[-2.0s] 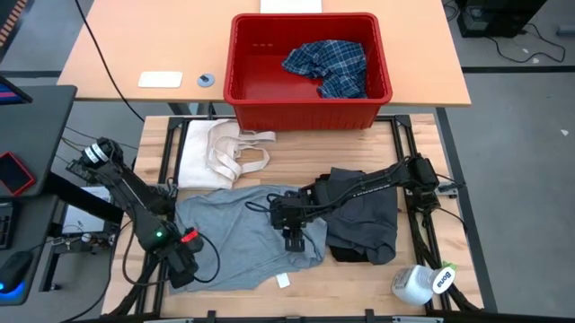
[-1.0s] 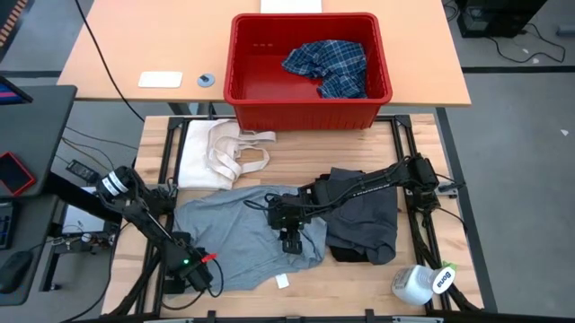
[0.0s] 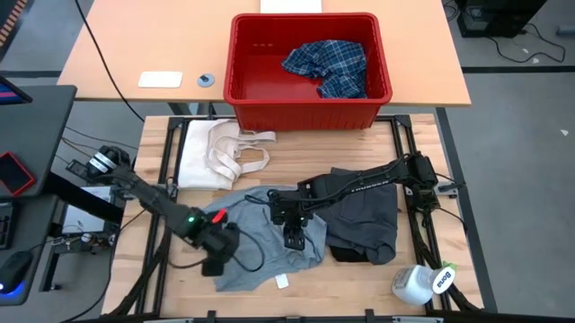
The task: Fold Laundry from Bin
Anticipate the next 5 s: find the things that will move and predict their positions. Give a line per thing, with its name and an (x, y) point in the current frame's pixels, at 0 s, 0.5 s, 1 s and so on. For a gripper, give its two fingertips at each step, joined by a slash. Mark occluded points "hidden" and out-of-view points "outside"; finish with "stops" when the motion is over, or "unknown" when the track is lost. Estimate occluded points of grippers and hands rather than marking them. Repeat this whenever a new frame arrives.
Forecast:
robot's left gripper: (225, 250)/(224, 251) (255, 239)/(255, 239) (259, 231)/(259, 242) (210, 225)/(205, 241) (213, 239)/(208, 247) (207, 242)/(205, 247) (214, 238)/(214, 238) (244, 210)/(244, 210) (260, 189)/(260, 189) (266, 184)/(268, 191) (283, 200)/(283, 212)
robot's right gripper: (285, 238)/(286, 228) (287, 238)/(290, 228) (287, 220)/(291, 210) (286, 219)/(290, 209) (286, 221)/(290, 211) (284, 221)/(288, 212) (284, 222)/(289, 212) (284, 222)/(289, 213) (285, 222)/(290, 212) (296, 218)/(302, 209) (316, 252)/(321, 242)

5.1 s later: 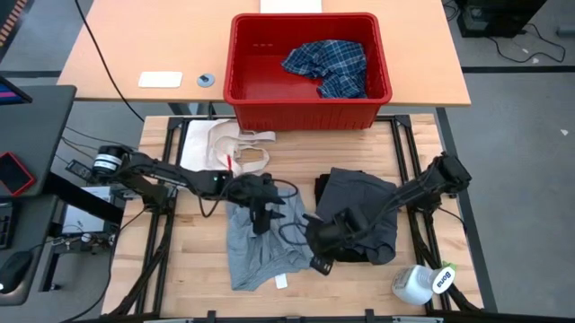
robot's left gripper: (286, 203)/(286, 215) (292, 207)/(291, 219) (288, 208)/(289, 218) (285, 209)/(287, 219) (284, 204)/(286, 215) (264, 192)/(263, 201) (257, 195)/(257, 203) (257, 195)/(257, 203) (248, 208)/(248, 217) (265, 224)/(266, 233) (261, 220)/(260, 229)
robot's right gripper: (319, 258)/(324, 248) (326, 229)/(333, 220) (324, 225)/(326, 222) (326, 227)/(326, 226) (308, 229)/(308, 229) (275, 220)/(275, 220) (253, 216)/(253, 215) (251, 210)/(254, 209) (260, 198)/(269, 192) (294, 241)/(303, 234) (302, 258)/(311, 249)

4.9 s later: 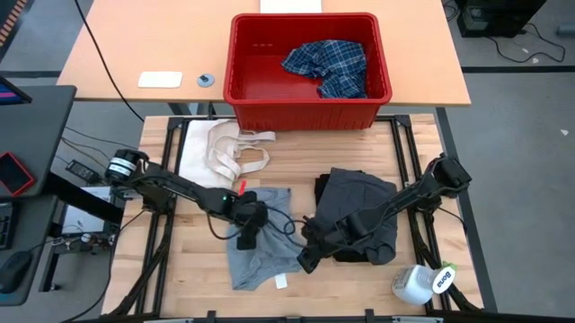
light blue-gray t-shirt: (263, 239) (263, 238) (263, 238) (263, 238) (262, 239) (258, 245) (255, 246) stops
robot's left gripper: (259, 222)/(259, 231) (256, 226)/(254, 235) (237, 264)/(231, 274) (236, 269)/(227, 279) (236, 272)/(231, 278) (229, 283)/(229, 283) (231, 280)/(231, 281) (239, 278)/(239, 279) (242, 275)/(242, 276) (243, 274)/(243, 275) (240, 278)/(240, 279)
robot's right gripper: (300, 258)/(309, 250) (306, 263)/(314, 254) (305, 261)/(311, 249) (302, 256)/(309, 244) (300, 259)/(307, 248) (303, 273)/(304, 258) (304, 254)/(311, 245) (300, 245)/(306, 236) (280, 267)/(282, 254) (286, 265)/(290, 253) (293, 277)/(299, 267)

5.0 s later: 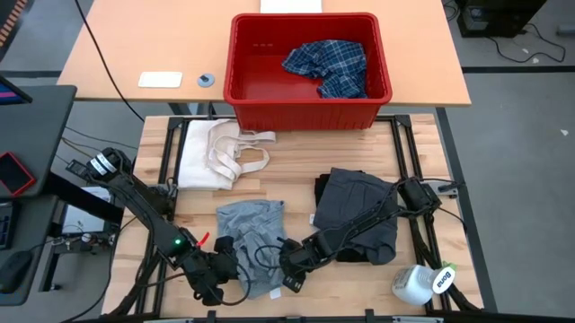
light blue-gray t-shirt: (252, 249) (252, 251) (252, 251) (260, 257) (273, 268) (279, 270) (279, 263) (279, 257) stops
robot's left gripper: (240, 278)/(240, 279) (231, 286)/(231, 286) (231, 284)/(231, 284) (232, 281)/(232, 282) (237, 296)/(237, 296) (244, 280)/(244, 280) (243, 253)/(243, 253) (245, 242)/(245, 243) (245, 231)/(249, 235) (249, 230)/(255, 244) (266, 251)/(267, 265)
robot's right gripper: (293, 277)/(299, 267) (296, 277)/(302, 266) (296, 278)/(297, 266) (302, 277)/(302, 275) (323, 299)/(323, 298) (315, 281)/(315, 280) (319, 267)/(319, 266) (315, 254)/(316, 252) (311, 241)/(315, 234) (300, 241)/(303, 231) (292, 264)/(293, 252)

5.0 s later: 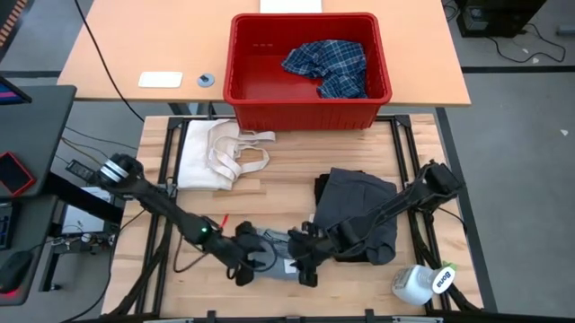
light blue-gray t-shirt: (279, 254) (280, 246) (280, 245) (280, 244) (281, 237) (281, 230) (294, 206) (300, 196) (311, 192) (344, 188) (359, 182)
robot's left gripper: (266, 251)/(267, 265) (269, 243)/(271, 254) (274, 256)/(273, 269) (283, 256)/(279, 275) (281, 247)/(276, 266) (278, 241)/(278, 244) (290, 205)/(291, 208) (301, 184)/(302, 187) (314, 190)/(314, 193) (341, 195)/(341, 198) (366, 185)/(366, 189)
robot's right gripper: (292, 264)/(293, 252) (289, 238)/(294, 231) (293, 216)/(298, 208) (305, 232)/(310, 224) (308, 237)/(314, 229) (318, 230)/(324, 222) (328, 207)/(334, 201) (316, 231)/(321, 223) (306, 212)/(312, 206) (341, 192)/(348, 185) (361, 186)/(369, 179)

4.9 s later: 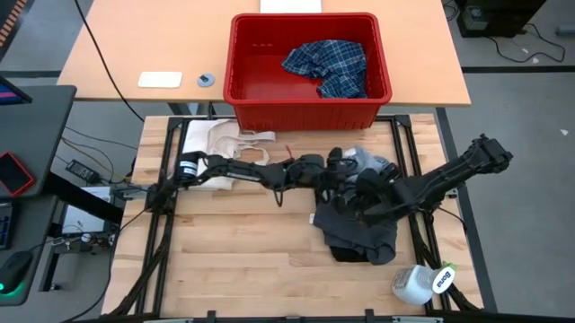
light blue-gray t-shirt: (359, 178) (357, 198) (357, 207) stops
robot's left gripper: (365, 181)/(365, 185) (360, 208)/(359, 212) (360, 219)/(357, 239) (347, 196)/(348, 218) (342, 180)/(348, 195) (333, 135)/(340, 149) (312, 82)/(320, 97) (304, 70)/(311, 85) (273, 31)/(288, 43) (268, 45)/(282, 52) (272, 48)/(285, 54)
robot's right gripper: (358, 182)/(365, 175) (370, 219)/(377, 214) (386, 248)/(392, 241) (376, 208)/(381, 202) (370, 181)/(373, 174) (356, 152)/(360, 147) (341, 91)/(342, 90) (326, 70)/(327, 69) (323, 55)/(324, 55) (318, 53)/(319, 53) (321, 50)/(322, 50)

